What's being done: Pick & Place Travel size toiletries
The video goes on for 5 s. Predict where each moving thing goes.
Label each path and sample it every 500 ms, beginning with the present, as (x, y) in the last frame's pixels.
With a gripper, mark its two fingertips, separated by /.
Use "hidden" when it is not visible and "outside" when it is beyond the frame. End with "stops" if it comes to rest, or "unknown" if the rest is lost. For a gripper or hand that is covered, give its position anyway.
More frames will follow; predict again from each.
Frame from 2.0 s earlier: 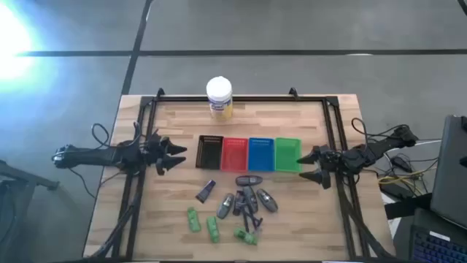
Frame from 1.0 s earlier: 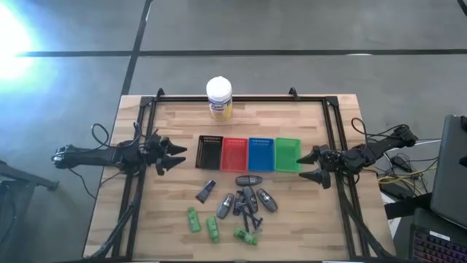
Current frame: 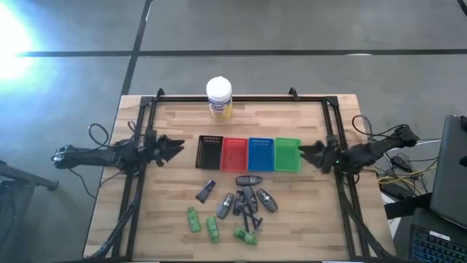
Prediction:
robot's right gripper: (300, 154)/(297, 148) (303, 144)/(294, 140) (265, 179)/(264, 173) (259, 200)/(269, 195) (264, 208)/(277, 197) (265, 211)/(276, 199) (266, 206)/(273, 200) (282, 171)/(292, 171) (284, 159)/(293, 158) (285, 162)/(298, 161) (271, 173)/(285, 167)

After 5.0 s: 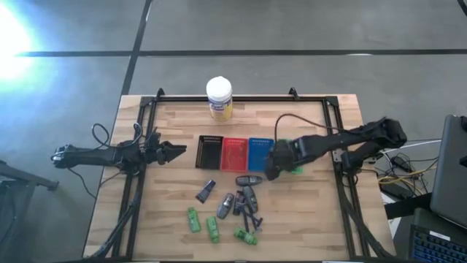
robot's left gripper: (186, 148)/(187, 151) (185, 144)/(186, 147) (187, 157)/(186, 165) (187, 160)/(186, 169) (187, 161)/(185, 170) (189, 149)/(189, 153) (201, 162)/(203, 167) (202, 169)/(205, 176) (207, 179)/(213, 188) (209, 181)/(216, 190) (212, 177)/(218, 186)
robot's right gripper: (271, 173)/(285, 167) (268, 189)/(280, 181) (266, 194)/(279, 193) (265, 211)/(277, 211) (266, 211)/(277, 209) (269, 209)/(280, 204) (264, 213)/(276, 206) stops

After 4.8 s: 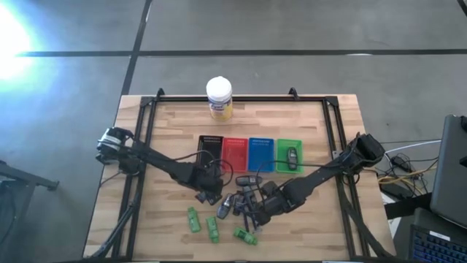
dark blue tube: (205, 191) (205, 191) (199, 197) (203, 172) (206, 153) (208, 152) stops
robot's left gripper: (209, 179)/(216, 189) (213, 179)/(217, 185) (210, 187)/(213, 192) (214, 149)/(218, 152) (210, 139)/(216, 141) (214, 144)/(221, 150) (202, 159)/(208, 167) (193, 175)/(194, 187) (190, 199)/(181, 207) (199, 213)/(189, 220) (197, 215)/(190, 220)
robot's right gripper: (264, 215)/(279, 206) (264, 215)/(279, 206) (263, 214)/(278, 205) (263, 215)/(277, 206) (262, 213)/(276, 205) (262, 214)/(276, 205) (257, 204)/(271, 196) (259, 209)/(273, 201) (262, 216)/(276, 207) (264, 219)/(278, 210) (264, 220)/(278, 210)

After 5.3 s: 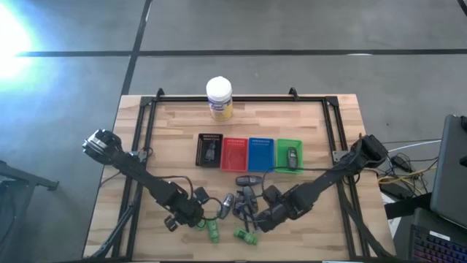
small green bottle: (197, 218) (204, 208) (218, 178) (231, 151) (240, 158) stops
robot's left gripper: (198, 214)/(192, 219) (203, 201)/(199, 209) (221, 169)/(222, 177) (227, 154)/(232, 155) (232, 154)/(241, 154) (213, 178)/(220, 187) (214, 199)/(225, 208) (220, 204)/(231, 215) (219, 198)/(229, 211) (222, 194)/(230, 205) (223, 195)/(227, 204)
robot's right gripper: (265, 220)/(278, 209) (292, 208)/(308, 201) (274, 201)/(289, 199) (275, 197)/(291, 196) (276, 197)/(291, 195) (278, 202)/(294, 197) (281, 205)/(296, 198) (281, 205)/(296, 198) (281, 205)/(296, 198) (281, 206)/(296, 198) (274, 212)/(288, 204)

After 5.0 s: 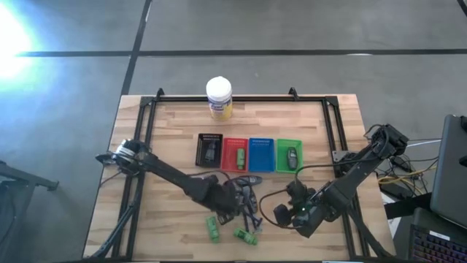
gray deodorant stick: hidden hidden hidden hidden hidden hidden hidden hidden (262, 183) (287, 167) hidden
robot's left gripper: (223, 195)/(227, 204) (231, 185)/(233, 196) (234, 185)/(236, 197) (240, 186)/(241, 198) (240, 185)/(241, 197) (242, 183)/(244, 195) (242, 182)/(244, 194) (239, 176)/(241, 194) (224, 178)/(227, 195) stops
robot's right gripper: (274, 212)/(288, 204) (247, 204)/(258, 199) (237, 193)/(244, 192) (237, 192)/(246, 191) (237, 192)/(245, 191) (238, 192)/(244, 191) (239, 192)/(242, 192) (241, 192)/(244, 192) (251, 193)/(254, 193) (295, 167)/(299, 167) (292, 157)/(297, 156)

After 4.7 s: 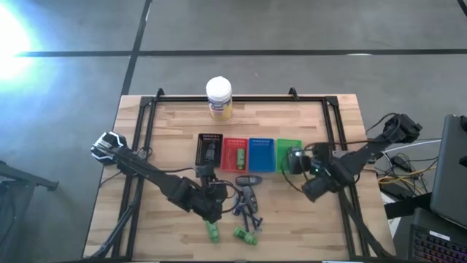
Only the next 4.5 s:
gray deodorant stick: (299, 156) hidden hidden hidden (283, 157) stops
robot's left gripper: (221, 180)/(225, 197) (221, 178)/(225, 195) (220, 178)/(223, 194) (210, 179)/(212, 195) (195, 175)/(199, 189) (190, 171)/(193, 186) (193, 172)/(195, 187) (195, 173)/(197, 188) (210, 178)/(207, 195) (226, 187)/(220, 204)
robot's right gripper: (299, 158)/(304, 158) (290, 155)/(296, 155) (282, 163)/(295, 160) (260, 189)/(274, 182) (246, 205)/(258, 199) (246, 205)/(256, 200) (246, 201)/(254, 197) (249, 203)/(257, 198) (240, 211)/(244, 206) (236, 208)/(239, 202)

